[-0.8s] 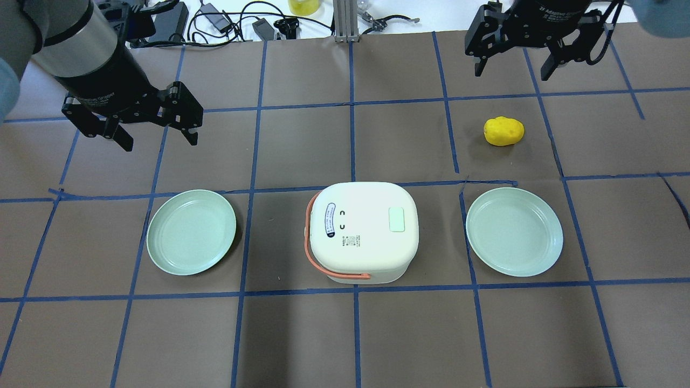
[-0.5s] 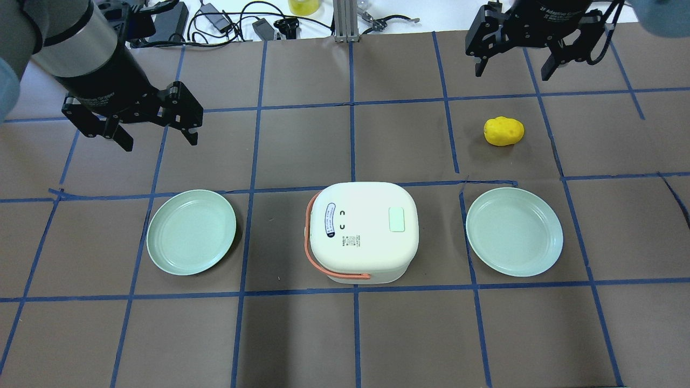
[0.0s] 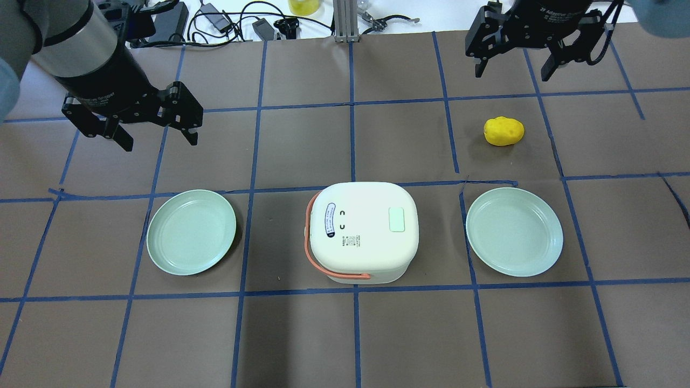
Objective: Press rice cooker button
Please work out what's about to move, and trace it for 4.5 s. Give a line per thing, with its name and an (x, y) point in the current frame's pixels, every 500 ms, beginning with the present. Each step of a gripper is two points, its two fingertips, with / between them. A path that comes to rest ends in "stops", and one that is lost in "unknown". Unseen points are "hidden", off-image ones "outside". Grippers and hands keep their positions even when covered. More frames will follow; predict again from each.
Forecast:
white rice cooker lid: (364, 227) (364, 227) (364, 227) (364, 227) (364, 227) (364, 227) (364, 223) (349, 211) (325, 206) (312, 205)
robot's right gripper: (480, 72)/(541, 75) (476, 79)/(533, 83) (451, 135)/(455, 135) (413, 182)/(413, 182) (404, 208)/(404, 208) (398, 215)/(398, 215) (398, 198)/(413, 197) (447, 117)/(502, 106) (497, 68)/(558, 62) (500, 68)/(560, 62)

